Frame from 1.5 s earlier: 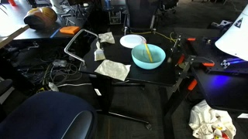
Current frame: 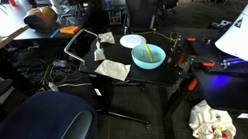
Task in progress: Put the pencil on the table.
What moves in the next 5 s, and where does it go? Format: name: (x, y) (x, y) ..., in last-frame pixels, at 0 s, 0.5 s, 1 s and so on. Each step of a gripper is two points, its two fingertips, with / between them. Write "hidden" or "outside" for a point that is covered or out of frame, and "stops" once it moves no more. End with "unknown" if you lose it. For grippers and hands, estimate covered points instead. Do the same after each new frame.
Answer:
gripper: outside outside (161, 8)/(153, 11) (157, 24)/(146, 28) (158, 31)/(147, 35) (157, 32)/(146, 37) (156, 37)/(144, 43) (154, 43)/(143, 49) (152, 47)/(140, 53) (151, 52)/(143, 57) (148, 55)/(146, 56)

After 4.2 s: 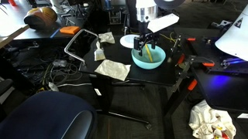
yellow pencil: (148, 52) (147, 52) (145, 52) (144, 50) (140, 38) (132, 31) (122, 26) (118, 34) (115, 47) (111, 52) (108, 53)
gripper: (152, 49)/(141, 55) (150, 53)/(144, 57) (147, 55)/(146, 56) (146, 53)/(145, 54) (143, 41)/(142, 41) (133, 22)/(132, 22) (122, 21)/(121, 21) (118, 36)/(116, 36) (116, 49)/(114, 49) (116, 52)/(112, 52) (118, 49)/(107, 49)

